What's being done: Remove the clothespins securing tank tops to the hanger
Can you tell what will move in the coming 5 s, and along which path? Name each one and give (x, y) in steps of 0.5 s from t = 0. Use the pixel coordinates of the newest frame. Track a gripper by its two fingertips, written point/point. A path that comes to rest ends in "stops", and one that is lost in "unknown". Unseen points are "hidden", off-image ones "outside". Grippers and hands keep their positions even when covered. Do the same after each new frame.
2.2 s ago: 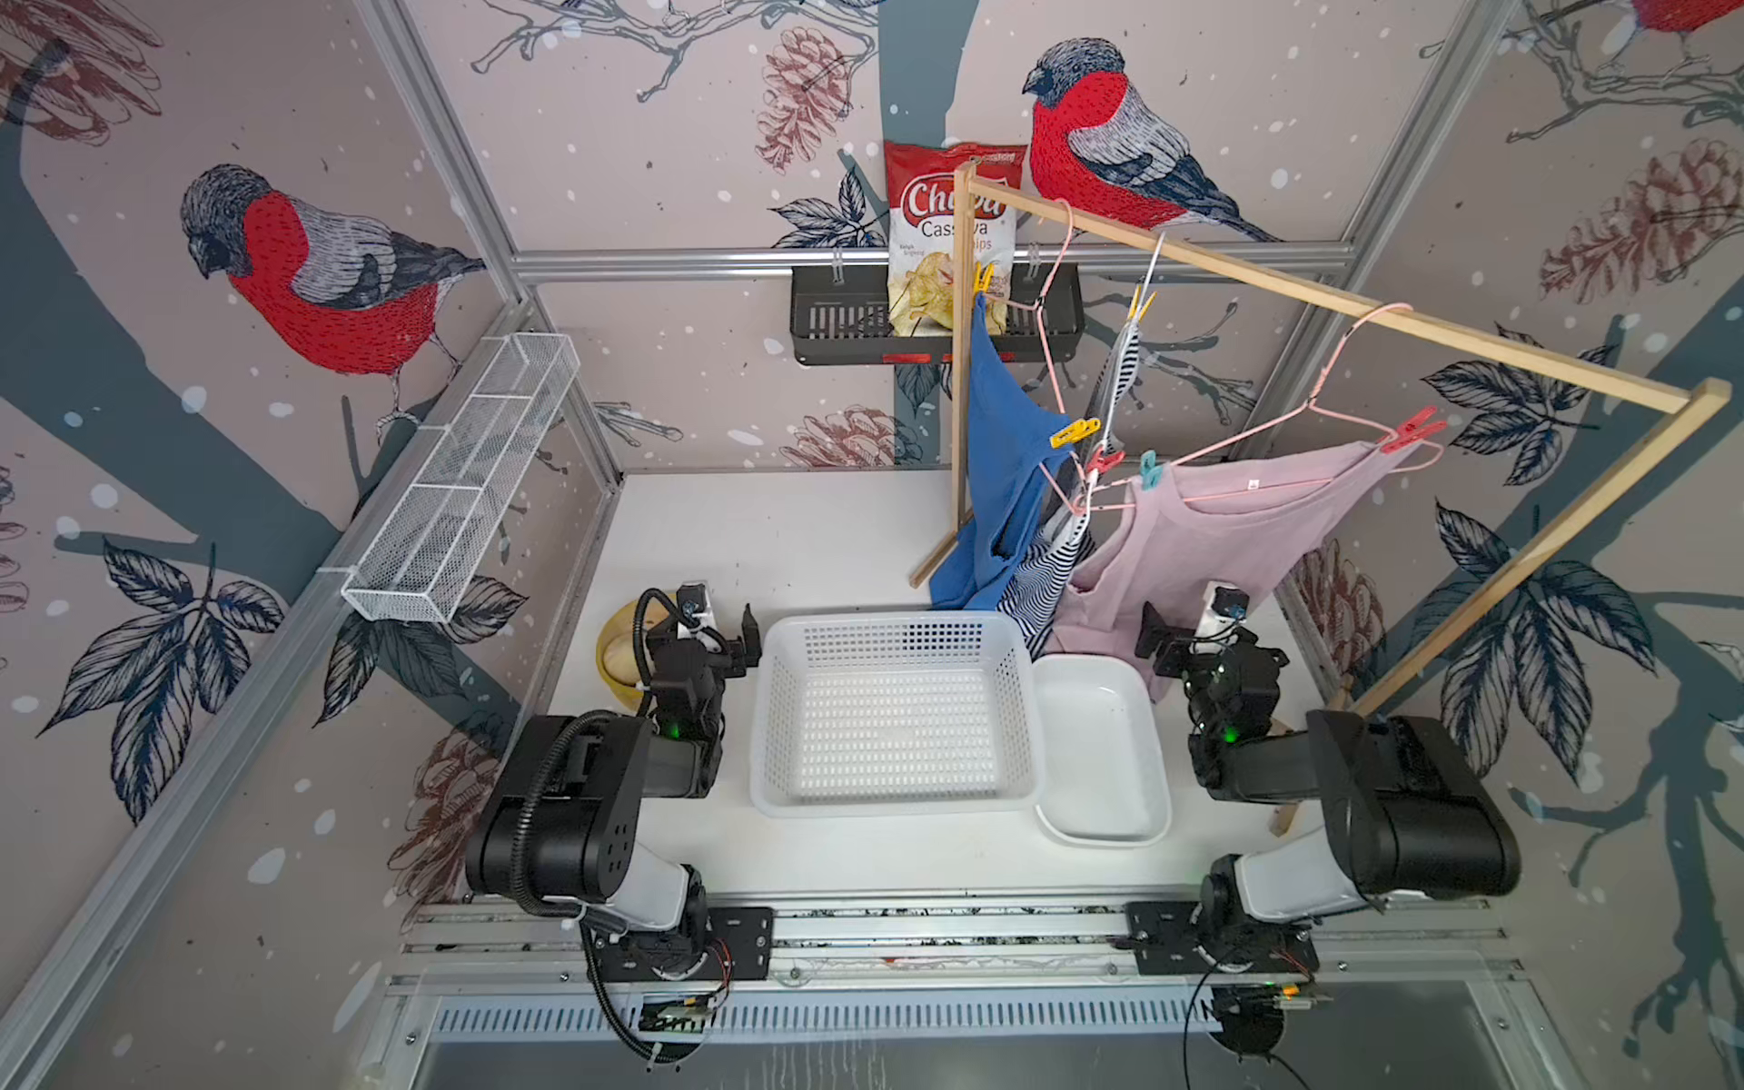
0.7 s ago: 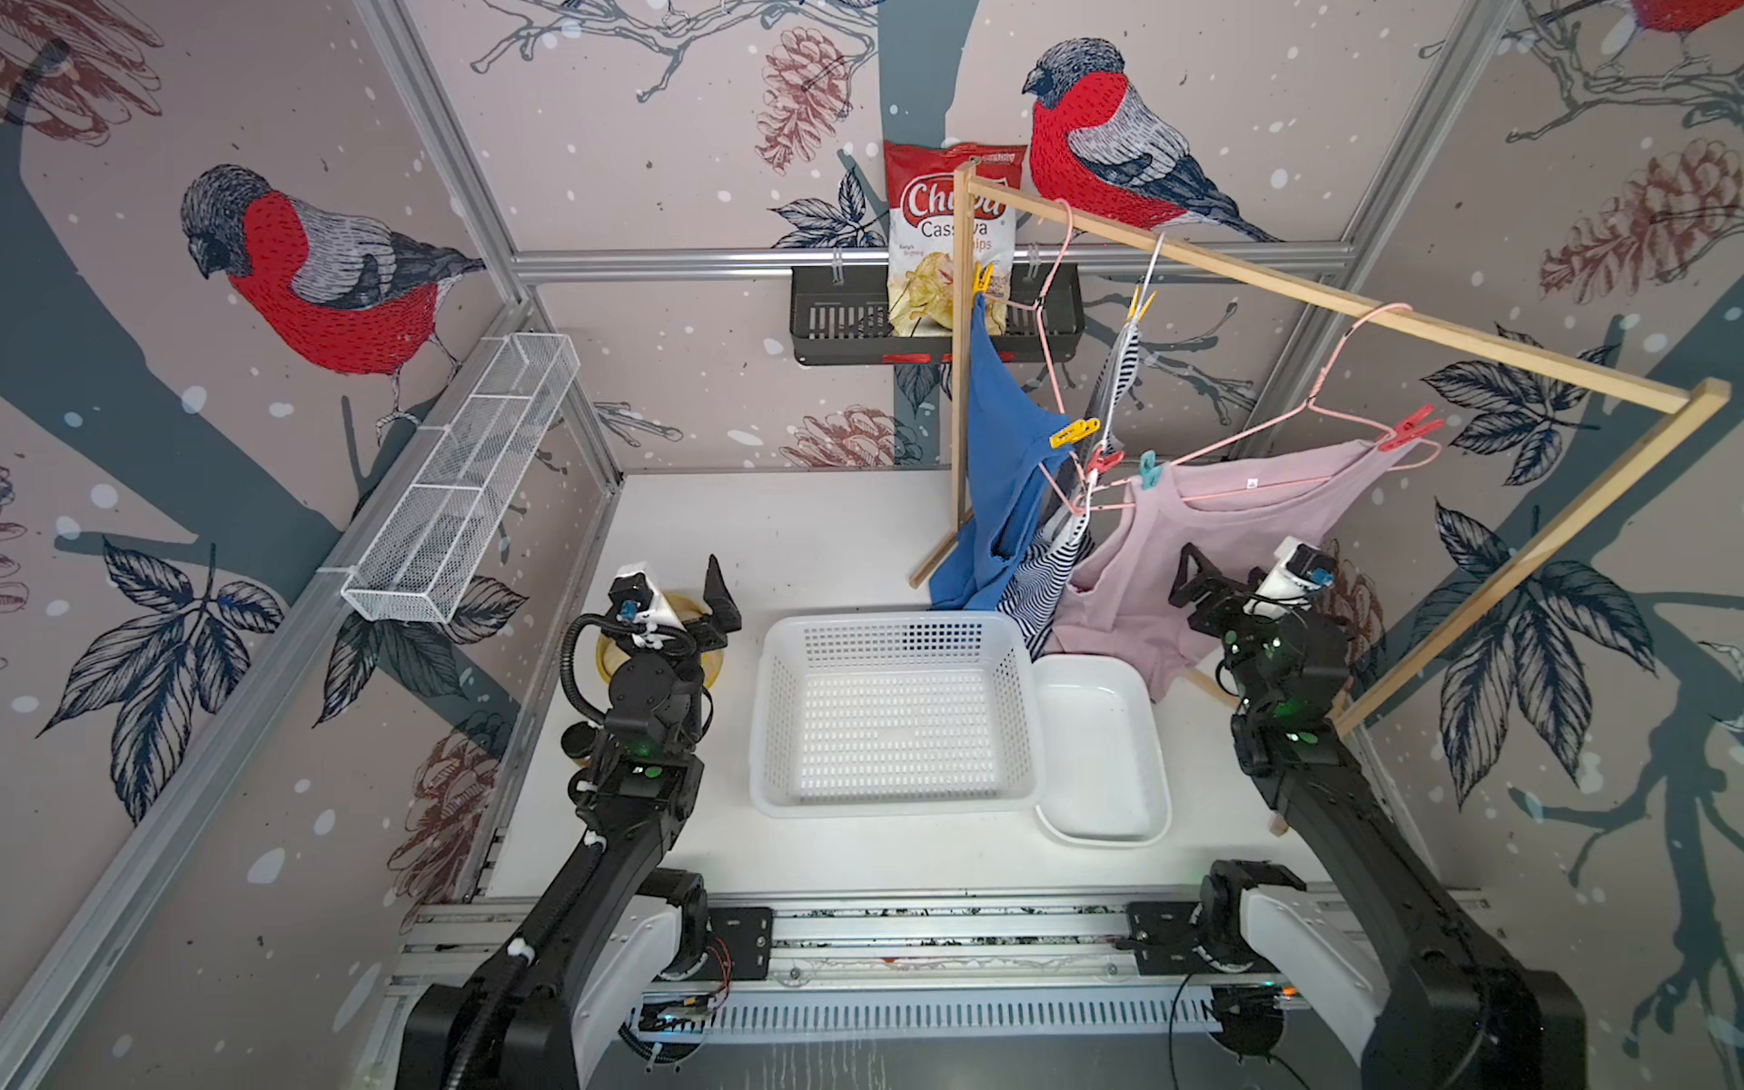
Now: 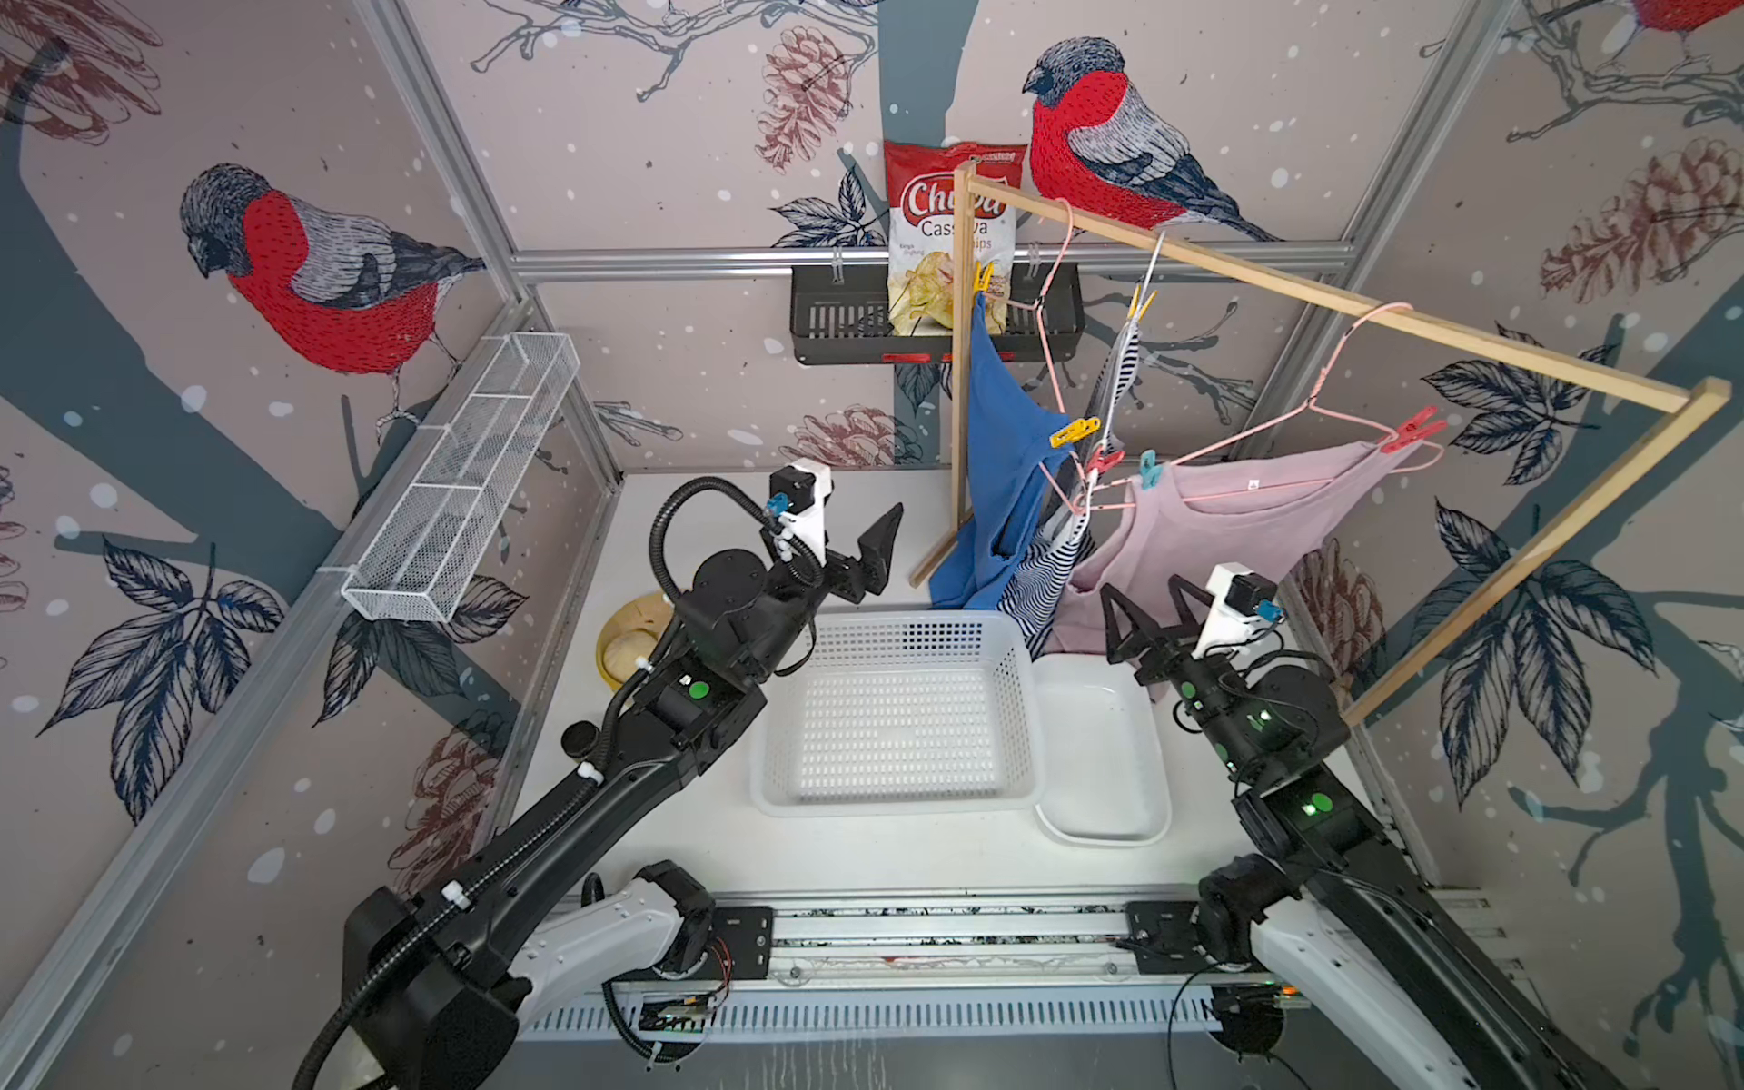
blue tank top: (1000, 469) (1000, 469) (1002, 469) (1005, 469) (1016, 469) (1016, 469) (1014, 469) (1001, 469) (988, 460) (980, 450) (950, 439)
pink wire hanger: (1049, 368) (1049, 368) (1051, 368) (1054, 368) (1065, 365) (1065, 365) (1062, 364) (1047, 357) (1032, 331) (1003, 300) (952, 276)
yellow clothespin: (984, 278) (984, 278) (984, 278) (984, 278) (989, 278) (989, 278) (987, 277) (988, 271) (1010, 259) (1031, 246) (1028, 213)
yellow clothespin: (1074, 433) (1074, 433) (1077, 432) (1080, 431) (1101, 433) (1101, 433) (1095, 429) (1067, 421) (1034, 403) (979, 383) (887, 358)
pink tank top: (1199, 553) (1199, 553) (1205, 552) (1210, 551) (1234, 556) stops
robot's left gripper: (833, 481)/(898, 505) (934, 454)/(990, 491) (950, 450)/(1005, 490) (942, 455)/(997, 496) (994, 443)/(1045, 486) (1060, 470)/(1099, 497) (1086, 471)/(1123, 492) (1072, 460)/(1075, 462) (1025, 458)/(1029, 459) (965, 427)/(969, 428) (872, 414)/(876, 415)
robot's right gripper: (1104, 587)/(1168, 579) (1115, 523)/(1172, 535) (1081, 549)/(1134, 543) (1069, 513)/(1131, 518) (1163, 505)/(1221, 532) (1154, 509)/(1210, 534) (1153, 507)/(1209, 531) (1155, 507)/(1212, 531) (1152, 508)/(1210, 531) (1126, 519)/(1188, 532) (1097, 577)/(1158, 563)

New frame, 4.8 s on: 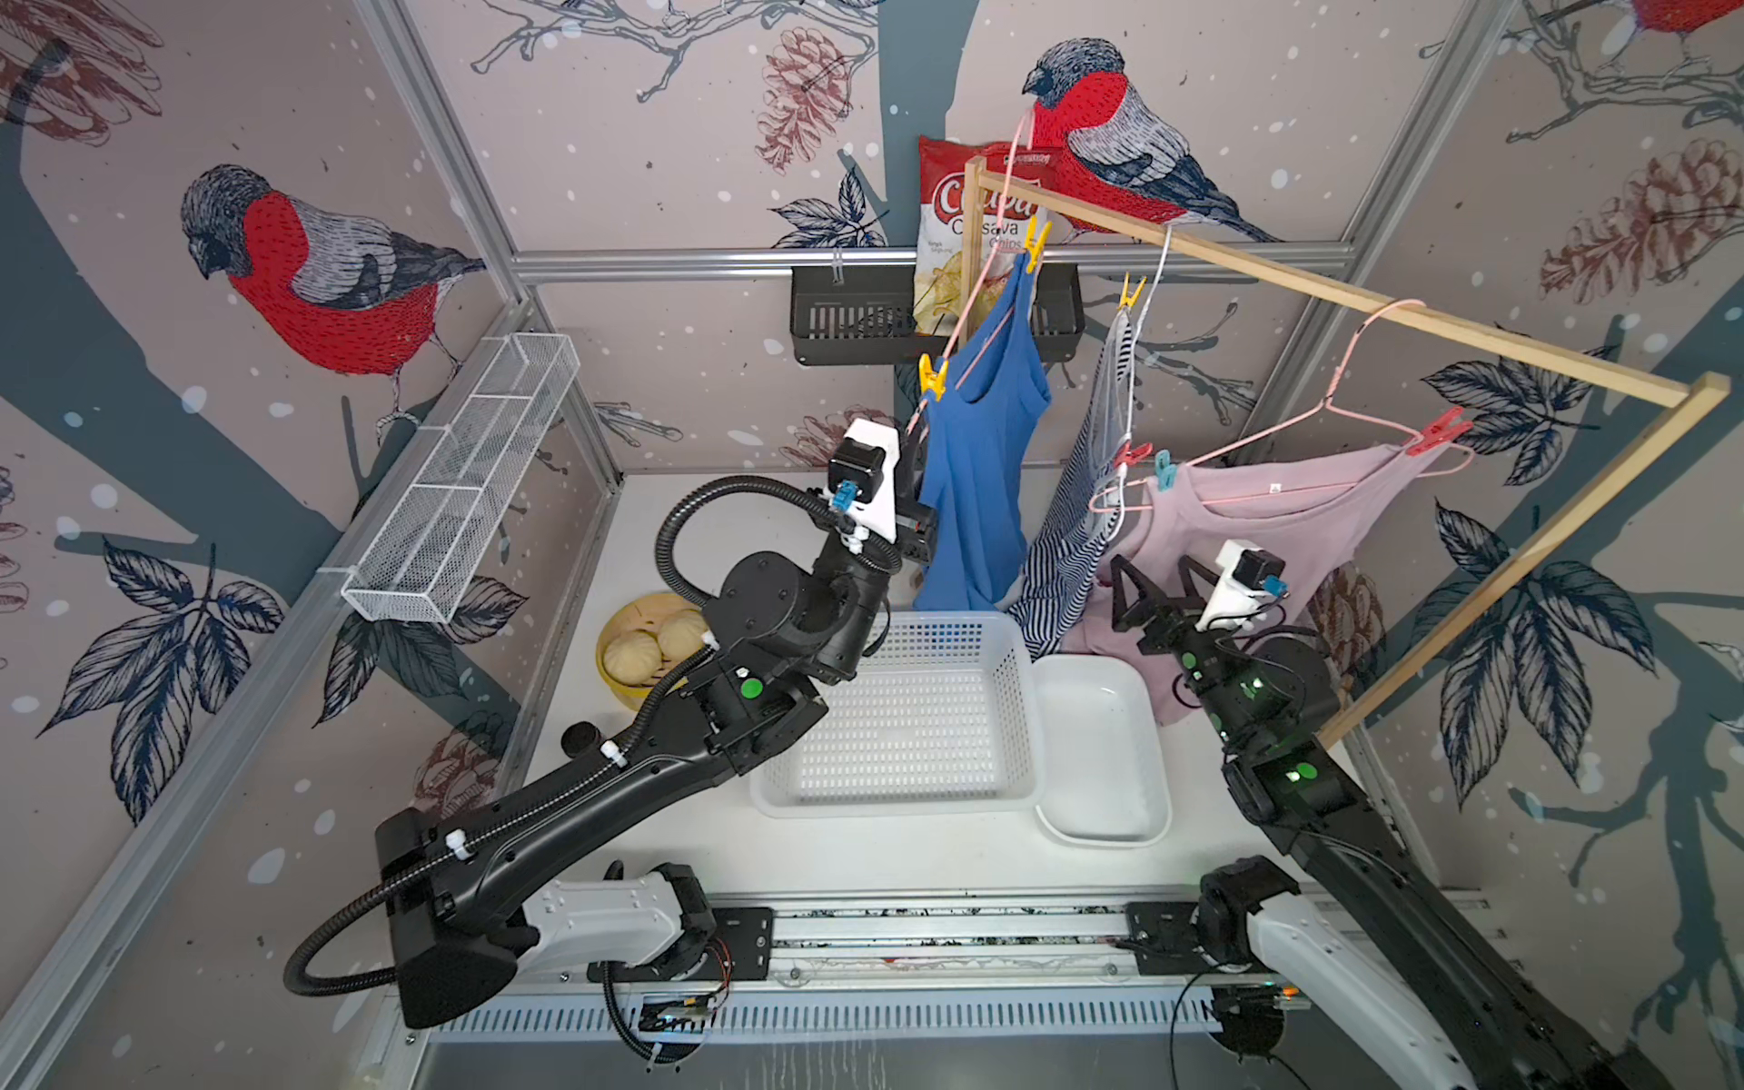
blue tank top: (978, 450) (907, 422) (909, 504) (924, 568) (929, 573) (902, 582) (889, 601) (872, 602) (869, 618) (889, 628) (901, 629)
pink wire hanger: (976, 289) (916, 256) (926, 334) (952, 403) (952, 410) (930, 442) (919, 475) (880, 466) (883, 494) (922, 527) (945, 534)
yellow clothespin: (1036, 240) (1016, 172) (1045, 257) (1067, 342) (1050, 366) (1039, 401) (1028, 441) (976, 447) (988, 475) (1035, 517) (1050, 528)
yellow clothespin: (932, 376) (820, 330) (807, 403) (834, 451) (847, 439) (811, 466) (789, 492) (760, 469) (760, 497) (797, 523) (817, 527)
pink tank top: (1226, 559) (1226, 559) (1218, 564) (1216, 568) (1232, 574) (1236, 570) (1242, 572) (1243, 567) (1248, 569) (1272, 570) (1283, 575)
robot's left gripper: (910, 424)/(914, 425) (797, 388)/(802, 390) (745, 469)/(749, 472) (819, 503)/(823, 506) (790, 467)/(793, 469) (775, 499)/(777, 501) (752, 519)/(754, 521) (726, 493)/(727, 495) (728, 522)/(729, 524) (775, 558)/(776, 561) (774, 545)/(775, 547)
robot's right gripper: (1116, 560)/(1179, 560) (1072, 560)/(1132, 538) (1059, 480)/(1113, 456) (1082, 444)/(1123, 419) (1091, 512)/(1144, 493) (1093, 578)/(1147, 539) (987, 600)/(1016, 538) (918, 577)/(943, 510) (936, 503)/(976, 456) (1012, 508)/(1054, 469) (1046, 527)/(1080, 483)

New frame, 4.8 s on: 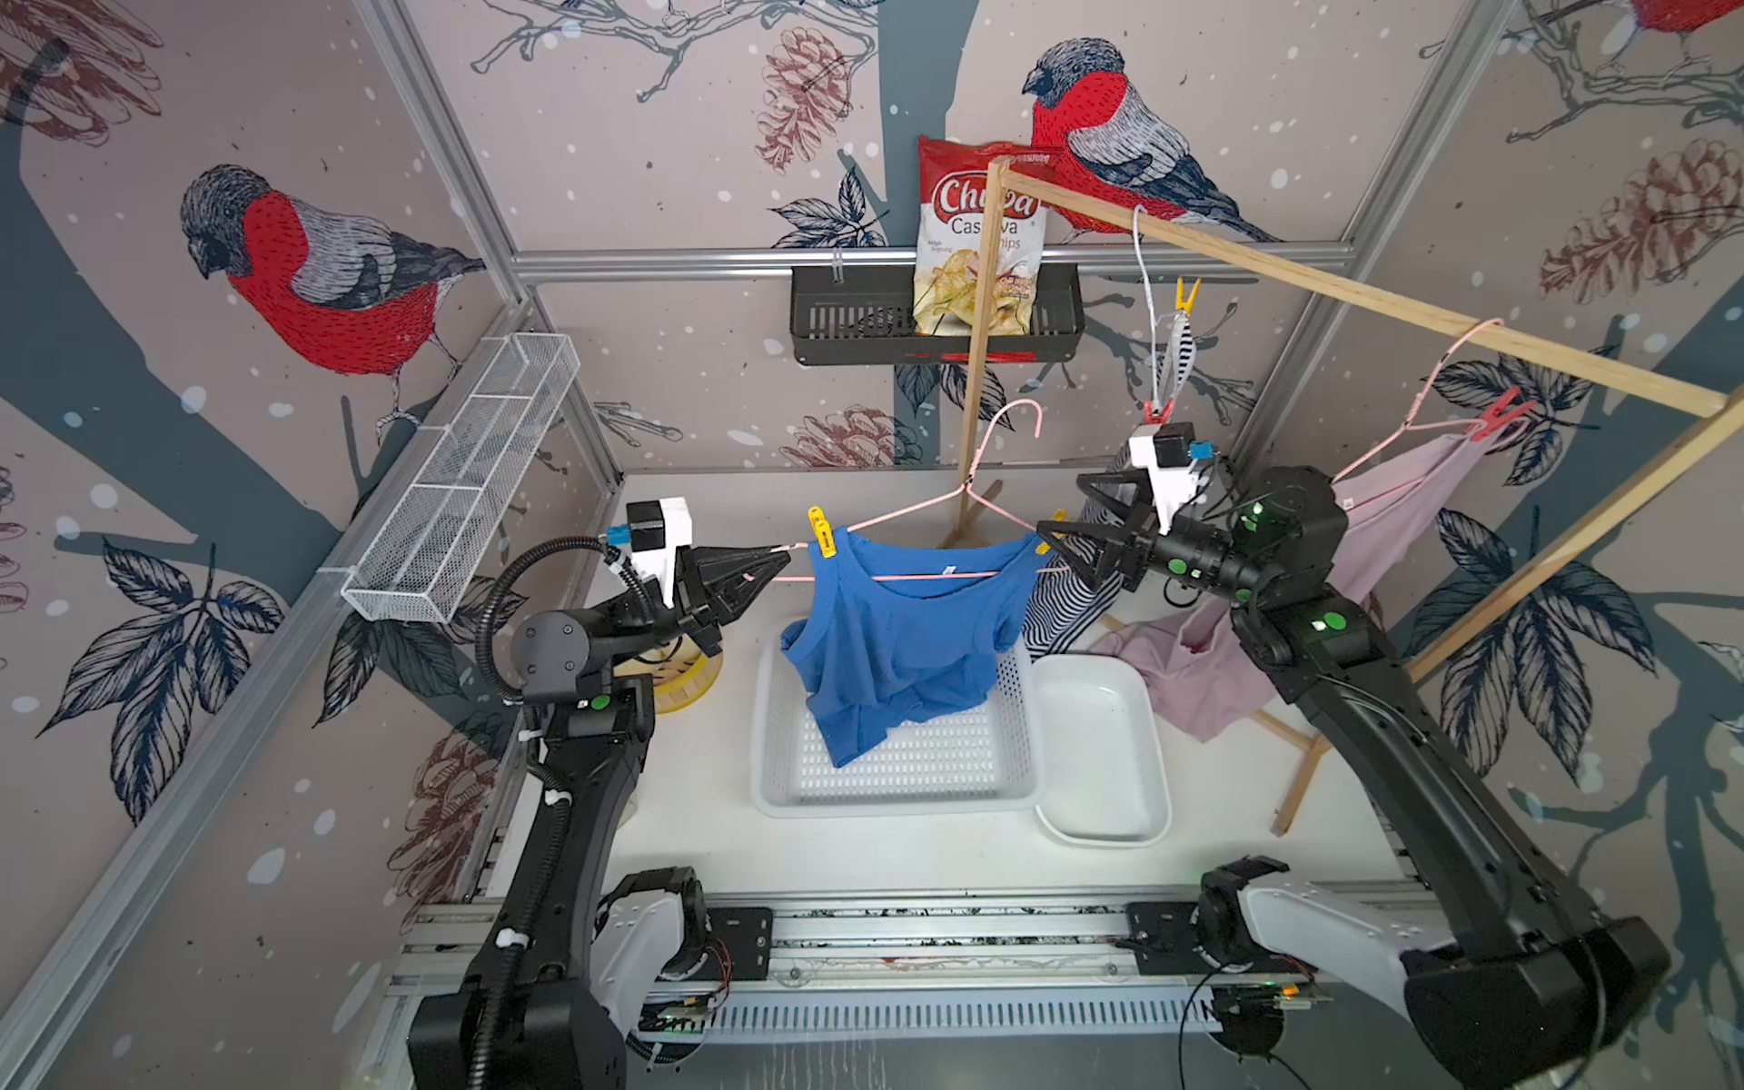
yellow clothespin: (820, 531) (813, 521) (805, 512) (807, 511) (812, 514) (817, 514) (811, 489) (802, 484) (804, 523) stops
striped tank top: (1101, 529) (1093, 524) (1086, 519) (1084, 506) (1083, 491) (1083, 478) (1085, 471) (1085, 475) (1111, 483) (1115, 485) (1099, 485)
robot's left gripper: (783, 550)/(784, 552) (768, 538)/(768, 540) (767, 528)/(768, 531) (767, 526)/(768, 528) (773, 529)/(774, 532) (779, 529)/(780, 532) (780, 517)/(781, 519) (763, 504)/(764, 506) (771, 555)/(772, 557) (764, 567)/(765, 569) (761, 551)/(763, 552)
robot's right gripper: (1040, 525)/(1078, 481) (1028, 526)/(1058, 485) (1018, 524)/(1043, 486) (1035, 524)/(1048, 498) (1041, 527)/(1046, 511) (1046, 525)/(1048, 520) (1050, 521)/(1052, 516) (1041, 507)/(1044, 504) (1076, 495)/(1080, 491) (1078, 495)/(1083, 492) (1073, 482)/(1098, 468)

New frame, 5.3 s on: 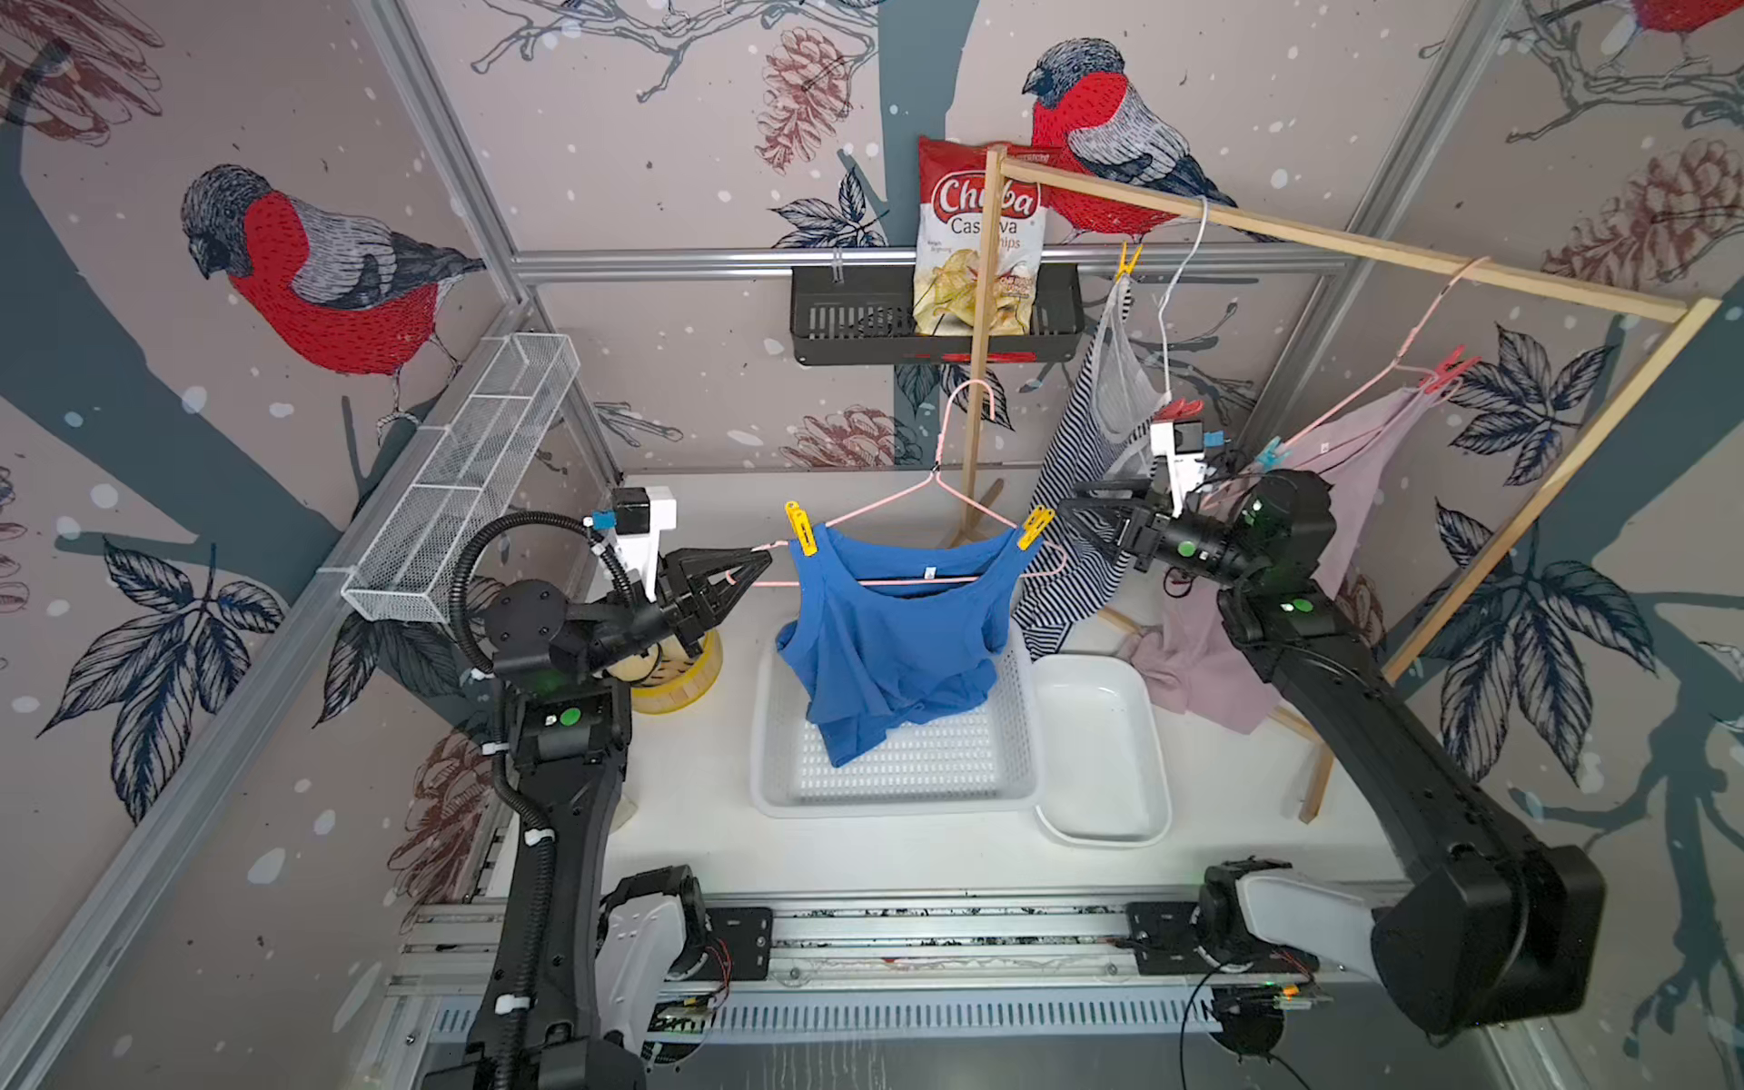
pink wire hanger: (924, 534) (938, 536) (948, 540) (954, 540) (959, 540) (959, 542) (954, 545) (946, 528) (945, 527) (941, 531) (933, 535)
yellow clothespin: (1036, 526) (1051, 536) (1063, 547) (1074, 550) (1076, 559) (1071, 561) (1095, 526) (1109, 587) (1090, 632) (1086, 673) (1086, 701)
robot's right gripper: (1059, 505)/(1073, 489) (1059, 535)/(1065, 508) (1064, 547)/(1067, 519) (1066, 543)/(1066, 524) (1063, 540)/(1062, 533) (1063, 534)/(1063, 531) (1098, 495)/(1099, 491) (1110, 560)/(1113, 557) (1087, 598)/(1091, 595) (1076, 648)/(1081, 647) (1076, 672)/(1081, 672)

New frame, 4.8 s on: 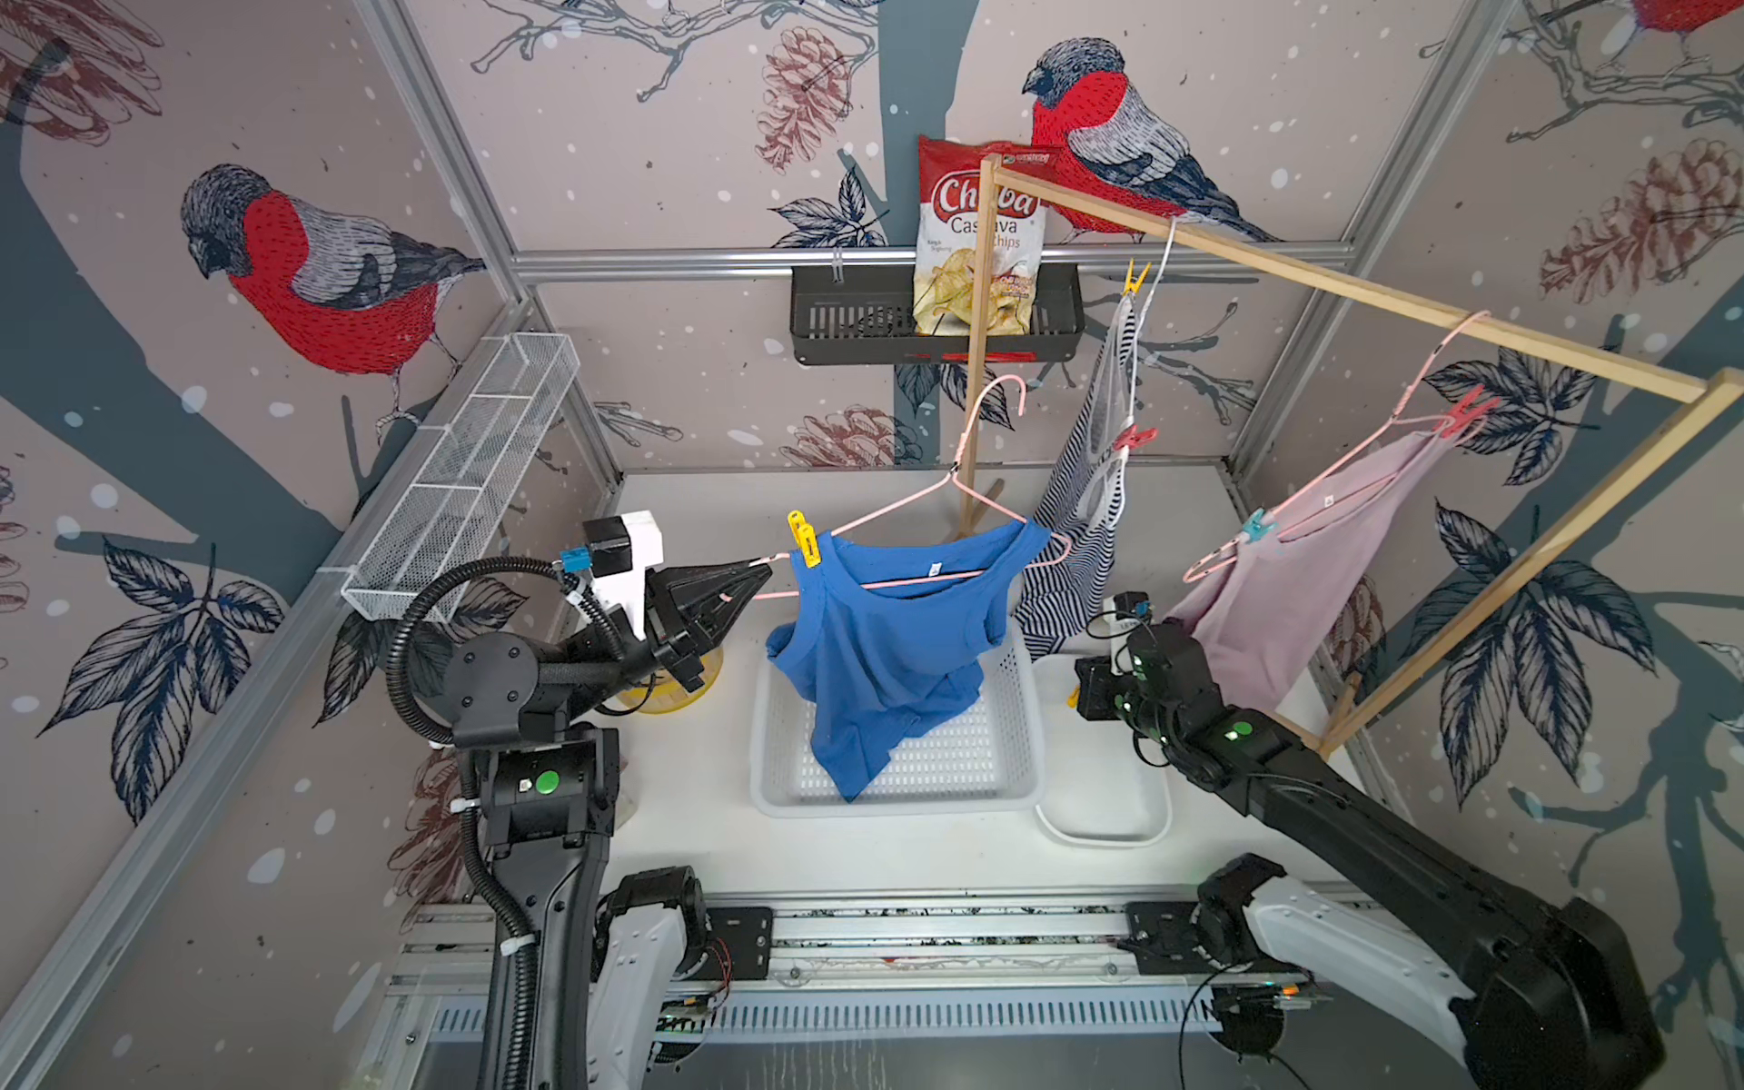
blue tank top: (888, 643) (886, 649) (883, 649) (881, 643) (877, 640) (877, 638) (880, 635) (882, 637) (921, 633) (923, 652) (922, 665)
pink wire hanger: (935, 531) (929, 542) (927, 542) (913, 525) (907, 514) (911, 510) (918, 507) (929, 513) (962, 530) (958, 550) (955, 564)
yellow clothespin: (804, 537) (804, 548) (802, 548) (791, 548) (786, 550) (789, 542) (795, 530) (800, 529) (836, 486) (824, 540) (815, 577)
robot's left gripper: (764, 563)/(765, 565) (766, 572)/(767, 574) (765, 572)/(766, 575) (757, 573)/(758, 575) (751, 581)/(753, 584) (756, 569)/(758, 572) (761, 556)/(763, 559) (761, 552)/(762, 555) (735, 503)/(785, 563) (763, 494)/(795, 561) (774, 533)/(801, 597)
robot's right gripper: (1077, 666)/(1082, 666) (1072, 684)/(1086, 685) (1050, 671)/(1086, 670) (1017, 598)/(1063, 574) (979, 487)/(1036, 460) (947, 451)/(996, 427) (908, 426)/(952, 402) (919, 432)/(921, 430) (962, 453)/(966, 450) (943, 497)/(946, 492) (929, 508)/(930, 503)

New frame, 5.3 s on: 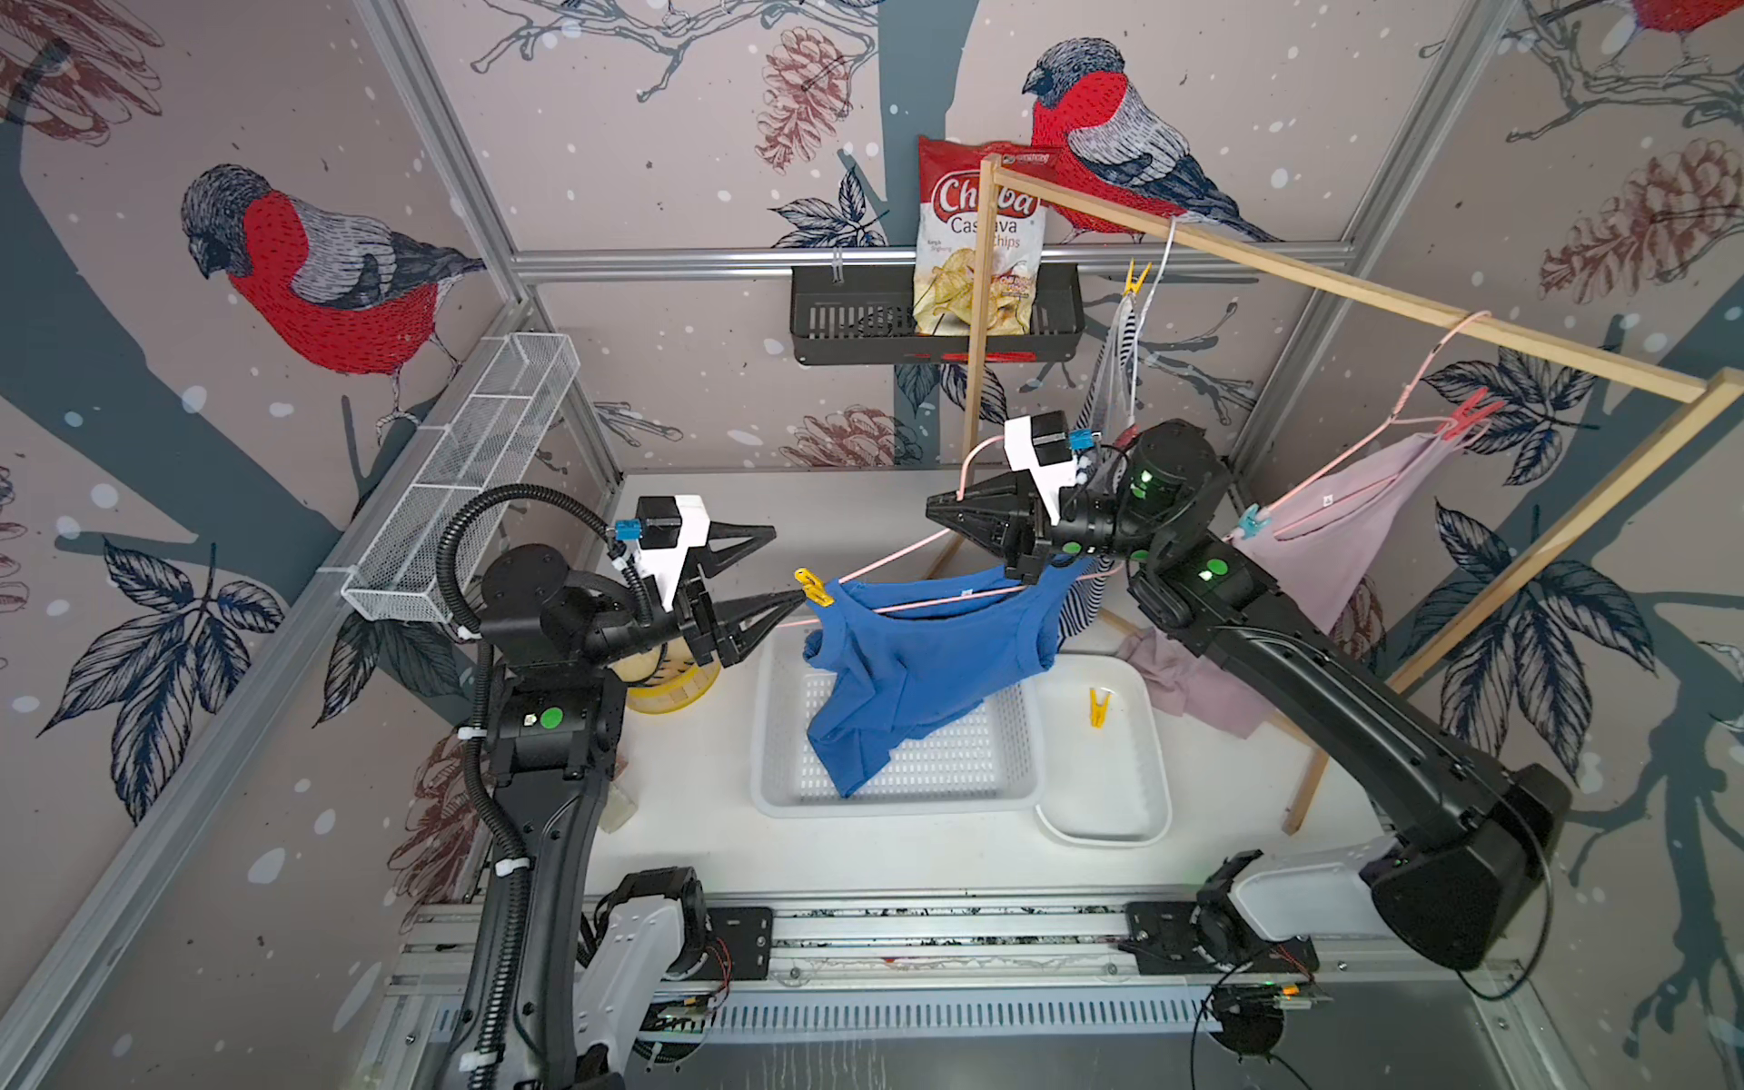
blue tank top: (921, 668) (918, 668) (912, 678) (906, 689) (907, 702) stops
pink wire hanger: (954, 567) (951, 567) (923, 594) (894, 621) (882, 653) (884, 674) stops
yellow clothespin: (812, 586) (804, 586) (783, 570) (762, 554) (753, 549) (764, 561) (777, 568) (800, 566) (839, 563) (870, 562) (880, 564)
robot's left gripper: (775, 532)/(801, 592) (801, 548)/(820, 591) (814, 568)/(816, 573) (757, 528)/(762, 531) (740, 525)/(745, 527) (756, 539)/(760, 542) (763, 541)/(767, 544) (787, 546)/(790, 548) (841, 538)/(844, 541) (869, 530)/(872, 533) (873, 533)/(877, 539)
robot's right gripper: (927, 511)/(928, 505) (917, 511)/(918, 505) (919, 517)/(920, 512) (867, 562)/(868, 557) (848, 589)/(850, 586) (854, 610)/(862, 603) (864, 600)/(883, 591) (880, 568)/(900, 551) (874, 563)/(885, 542) (873, 591)/(876, 560) (870, 581)/(871, 575)

